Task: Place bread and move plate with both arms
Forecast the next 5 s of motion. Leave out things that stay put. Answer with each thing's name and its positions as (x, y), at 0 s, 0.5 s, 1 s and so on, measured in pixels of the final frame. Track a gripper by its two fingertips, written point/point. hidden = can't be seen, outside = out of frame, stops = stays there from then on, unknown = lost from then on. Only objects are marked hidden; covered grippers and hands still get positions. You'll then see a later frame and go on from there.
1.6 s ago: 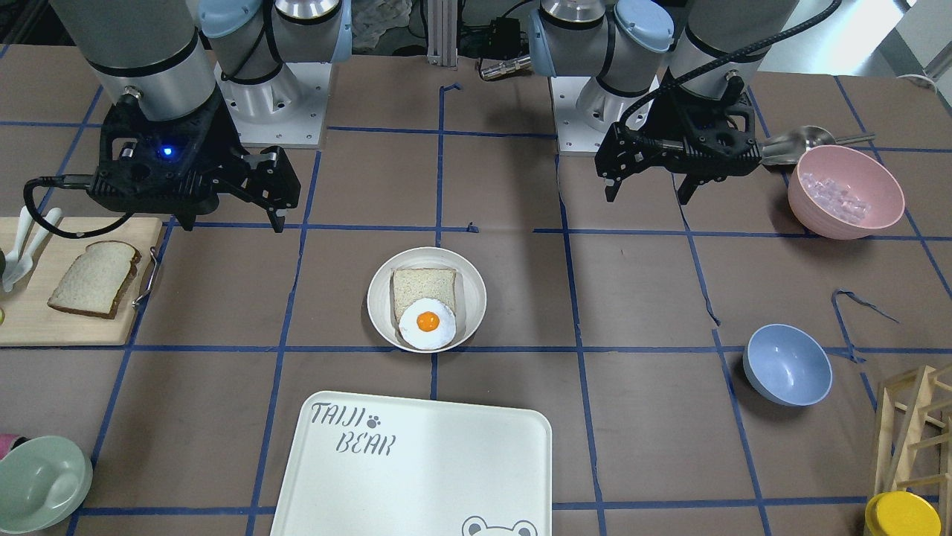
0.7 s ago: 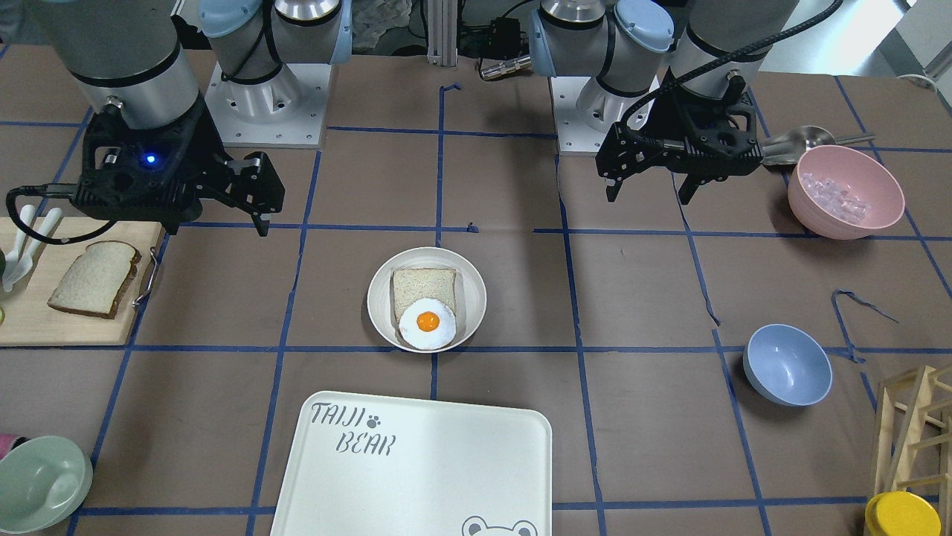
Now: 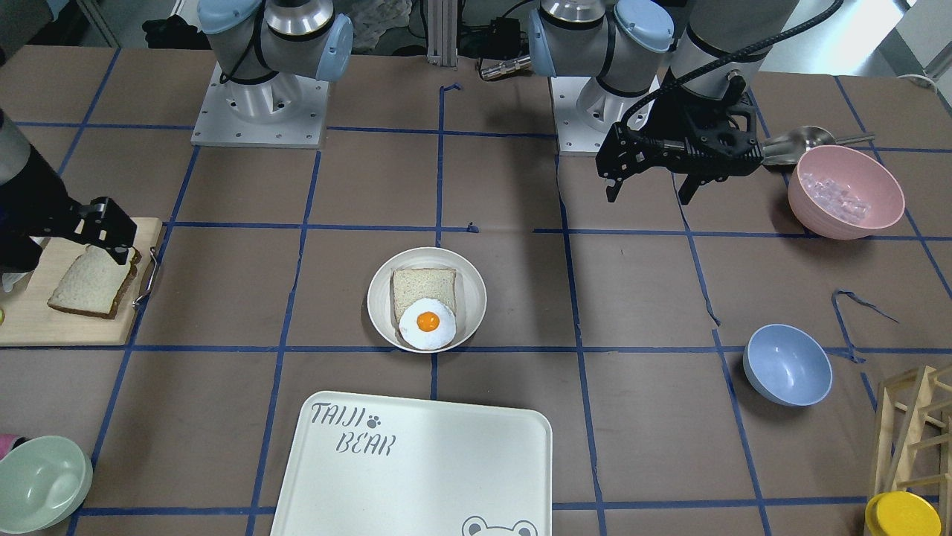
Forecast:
bread slice with brown crust: (94, 278) (94, 278) (94, 278) (94, 278) (94, 278) (94, 278) (94, 278) (91, 280) (93, 282) (138, 269) (208, 269)
robot's right gripper: (115, 260)/(35, 257) (114, 280)/(48, 272) (148, 284)/(99, 278) (127, 273)/(122, 272) (126, 274)/(119, 273) (132, 276)/(115, 275) (131, 276)/(117, 274) (124, 274)/(124, 273) (99, 263)/(99, 263) (113, 236)/(113, 236) (273, 221)/(272, 221)

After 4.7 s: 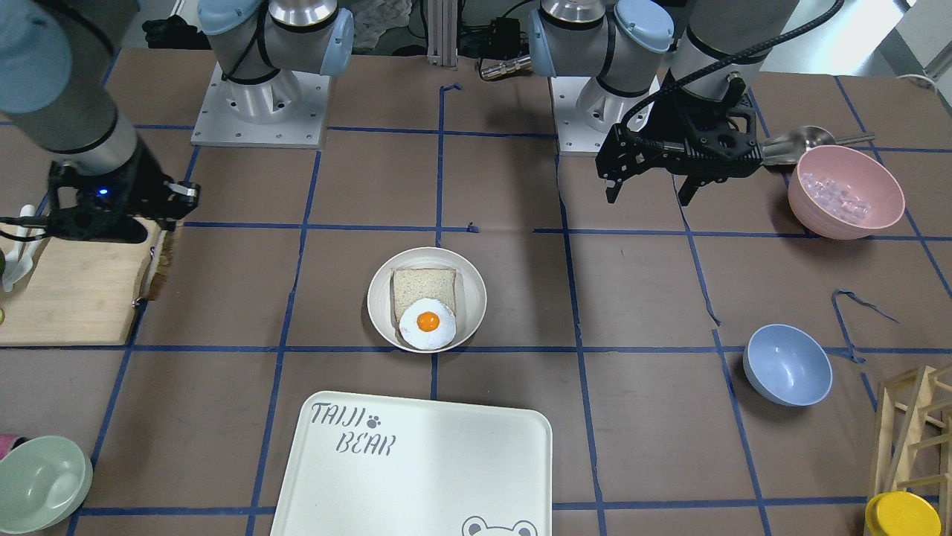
bread slice with brown crust: (158, 264) (245, 273) (333, 283) (408, 293) (409, 304) (425, 303) (436, 302) stops
robot's left gripper: (677, 201)/(611, 199) (677, 202)/(611, 199) (678, 202)/(612, 200) (678, 202)/(612, 200) (678, 202)/(612, 200) (678, 202)/(612, 200) (678, 204)/(612, 202) (679, 204)/(613, 202) (673, 221)/(611, 220) (613, 268)/(556, 263) (550, 304)/(504, 297)
robot's right gripper: (172, 225)/(172, 225) (338, 225)/(338, 225) (411, 242)/(411, 242) (419, 258)/(419, 258) (421, 268)/(421, 268) (446, 270)/(416, 269) (387, 270)/(319, 273) (246, 272)/(165, 279) (235, 233)/(149, 240) (253, 212)/(166, 222) (249, 214)/(162, 222)

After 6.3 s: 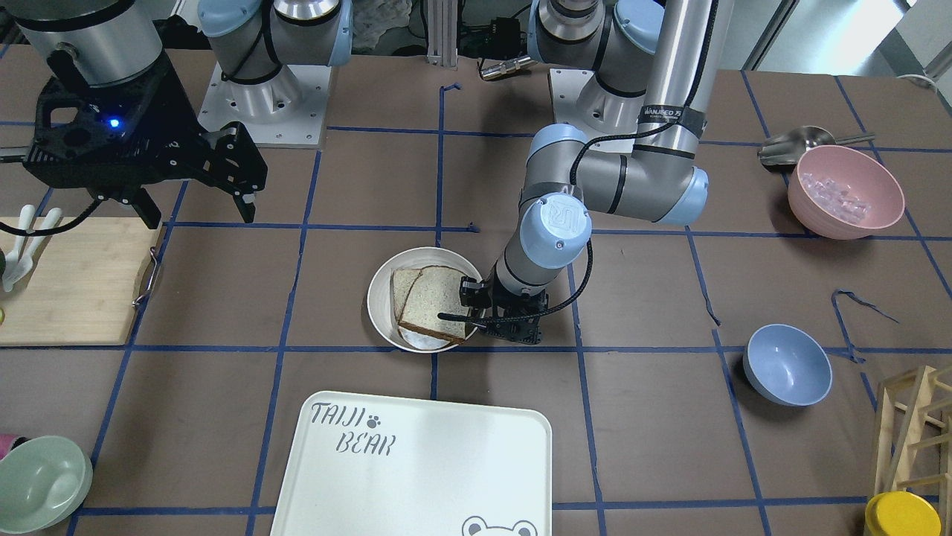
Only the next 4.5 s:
bread slice with brown crust: (436, 302) (434, 308) (431, 314) (432, 334) (436, 373) (430, 413) (420, 454) (411, 488) stops
round white plate: (427, 299) (425, 306) (423, 312) (424, 333) (427, 373) (419, 411) (406, 450) (394, 482) stops
pale square bread slice: (424, 296) (422, 303) (419, 309) (418, 329) (419, 367) (410, 407) (397, 448) (385, 482) stops
fried egg: (427, 323) (426, 331) (425, 339) (426, 363) (430, 406) hidden hidden hidden hidden hidden
robot's left gripper: (504, 316)/(475, 310) (486, 314)/(480, 312) (484, 317)/(481, 316) (484, 324)/(482, 324) (495, 362)/(493, 361) (489, 450)/(486, 449) (477, 489)/(473, 488) (491, 487)/(457, 484) (580, 472)/(516, 472) (645, 376)/(581, 381)

